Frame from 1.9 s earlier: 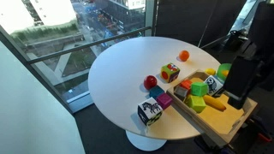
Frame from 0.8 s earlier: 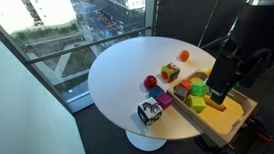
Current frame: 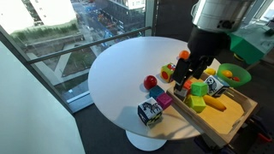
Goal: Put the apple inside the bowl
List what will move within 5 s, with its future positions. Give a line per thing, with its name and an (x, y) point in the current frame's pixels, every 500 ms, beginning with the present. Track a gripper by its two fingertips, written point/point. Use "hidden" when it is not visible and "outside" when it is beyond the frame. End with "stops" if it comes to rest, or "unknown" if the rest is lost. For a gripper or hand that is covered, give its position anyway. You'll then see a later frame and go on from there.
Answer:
gripper: (196, 78)/(179, 89) (187, 82)/(173, 92) (182, 84)/(169, 95) (181, 83)/(168, 94) (178, 81)/(165, 91) (170, 76)/(156, 85) (162, 72)/(149, 80) (159, 72)/(145, 79) (158, 72)/(145, 80) (157, 75)/(144, 82) (156, 76)/(144, 84)

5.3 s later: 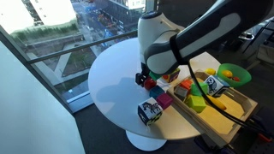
red apple: (150, 83) (151, 78) (152, 73) (156, 68) (167, 64) (182, 63) (199, 64) (216, 64) (228, 60) (233, 56) (233, 57)
gripper: (155, 77)/(143, 85) (153, 78)/(143, 85) (152, 72)/(142, 78) (160, 64)/(149, 70) (171, 58)/(160, 65) (184, 60)/(172, 66) (201, 61)/(189, 67) (221, 61)/(208, 66) (234, 58)/(219, 61) (241, 55)/(224, 57) (241, 56)/(224, 57)

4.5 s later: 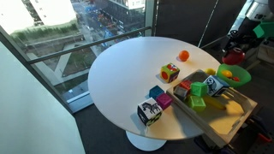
red apple: (233, 56) (233, 57) (234, 57) (234, 57) (240, 60) (239, 64) (236, 68) (236, 71) (238, 71) (239, 71) (240, 71)
gripper: (241, 56)/(224, 57) (241, 56)/(224, 57) (241, 56)/(224, 57) (241, 57)/(225, 58) (248, 58)/(231, 59) (248, 62)/(232, 63) (243, 68)/(228, 69) (244, 68)/(227, 70) (245, 66)/(229, 69) (250, 64)/(233, 66) (253, 62)/(238, 65)

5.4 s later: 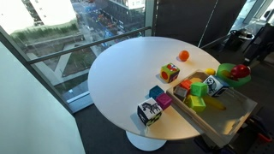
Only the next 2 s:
gripper: (259, 61)/(245, 66) (268, 64)/(254, 69) outside/(261, 68) outside outside

